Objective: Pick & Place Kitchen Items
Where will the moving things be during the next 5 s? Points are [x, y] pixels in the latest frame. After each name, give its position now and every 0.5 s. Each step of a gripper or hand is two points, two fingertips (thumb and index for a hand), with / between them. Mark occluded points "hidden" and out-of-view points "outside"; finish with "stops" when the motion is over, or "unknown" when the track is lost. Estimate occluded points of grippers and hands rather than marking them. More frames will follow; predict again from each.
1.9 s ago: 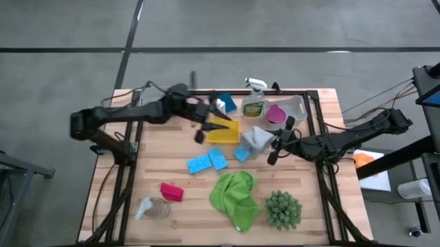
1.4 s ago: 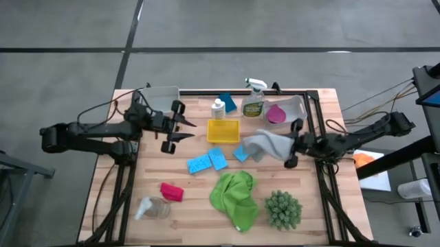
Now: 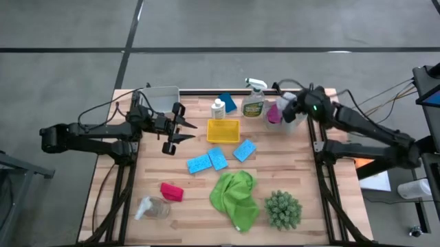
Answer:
green cloth: [235, 199] [235, 199] [235, 199] [235, 199] [235, 199] [235, 199] [235, 199] [235, 200] [235, 200] [231, 186] [259, 155]
robot's right gripper: [290, 97]/[290, 97] [283, 106]/[283, 106] [281, 109]/[285, 105] [281, 108]/[288, 101] [262, 145]/[262, 135] [247, 177]/[247, 166] [241, 191]/[239, 180] [242, 193]/[240, 185] [240, 187]/[240, 187] [241, 177]/[241, 177] [267, 146]/[267, 146]

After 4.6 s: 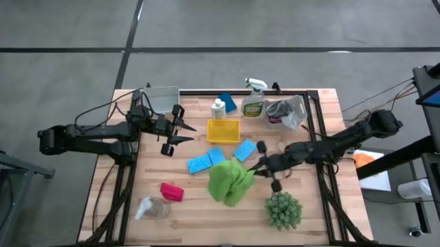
green cloth: [230, 183] [263, 146] [282, 109] [285, 107] [279, 111] stops
robot's left gripper: [196, 131]/[194, 139] [196, 131]/[194, 139] [196, 131]/[194, 139] [196, 131]/[194, 139] [196, 131]/[194, 139] [196, 131]/[194, 139] [196, 131]/[194, 139] [195, 129]/[193, 137] [206, 120]/[207, 127] [231, 103]/[231, 110] [234, 80]/[235, 87]
robot's right gripper: [246, 173]/[246, 173] [270, 136]/[270, 136] [294, 100]/[294, 100] [295, 97]/[295, 97] [285, 109]/[285, 109] [282, 114]/[284, 112] [282, 110]/[290, 103] [273, 108]/[277, 97] [260, 132]/[261, 120] [256, 150]/[256, 136] [260, 163]/[258, 148]

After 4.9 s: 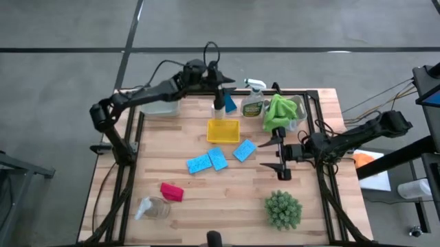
human hand: outside [223, 246]/[220, 233] [228, 244]/[225, 230] [230, 244]/[229, 228] [233, 242]/[232, 226] [233, 241]/[234, 230] [233, 240]/[234, 230] [233, 240]/[234, 229] [235, 240]/[235, 229] [236, 239]/[237, 230] [235, 241]/[235, 233]
robot's left gripper: [234, 81]/[236, 88] [237, 76]/[238, 87] [244, 74]/[245, 86] [246, 73]/[247, 86] [249, 74]/[250, 86] [251, 76]/[252, 85] [252, 79]/[252, 82] [251, 77]/[251, 86] [252, 79]/[252, 86] [253, 77]/[254, 85] [254, 80]/[254, 82]

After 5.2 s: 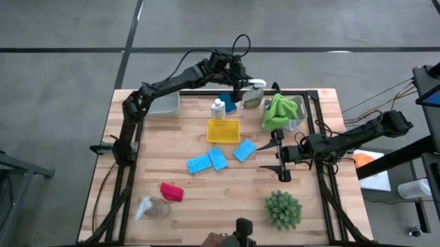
spray bottle with green label: [254, 95] [246, 89] [231, 89] [195, 77] [179, 83] [164, 88] [149, 94] [146, 95] stops
robot's left gripper: [253, 79]/[253, 82] [241, 68]/[241, 70] [211, 66]/[212, 68] [171, 62]/[173, 64] [155, 64]/[158, 65] [145, 73]/[148, 74] [137, 79]/[141, 80] [136, 83]/[138, 83] stops

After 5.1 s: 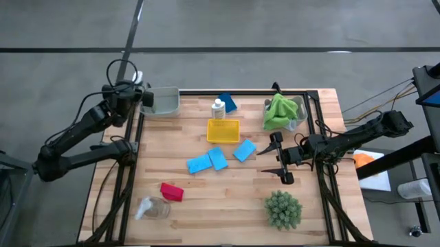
robot's left gripper: [131, 83]/[137, 84] [130, 85]/[136, 86] [139, 90]/[143, 93] [142, 117]/[143, 122] [135, 133]/[132, 139] [134, 132]/[130, 145] [158, 83]/[160, 98] [177, 94]/[182, 109] [174, 124]/[178, 138] [159, 146]/[162, 159] [148, 172]/[152, 185]

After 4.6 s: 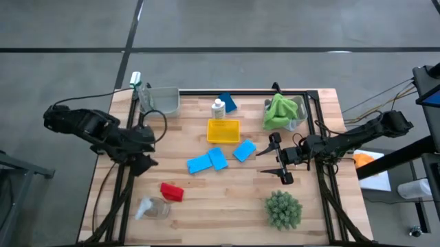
clear spray bottle: [154, 208] [154, 208] [154, 208] [154, 208] [154, 208] [154, 208] [159, 206] [163, 184] [168, 146] [173, 108] [168, 88]
robot's left gripper: [155, 151]/[158, 164] [147, 178]/[151, 190] [139, 185]/[148, 197] [137, 189]/[147, 201] [140, 195]/[150, 207] [141, 202]/[148, 210] [141, 203]/[143, 206] [149, 178]/[151, 181] [162, 136]/[165, 138] [156, 98]/[159, 100] [151, 88]/[154, 90]

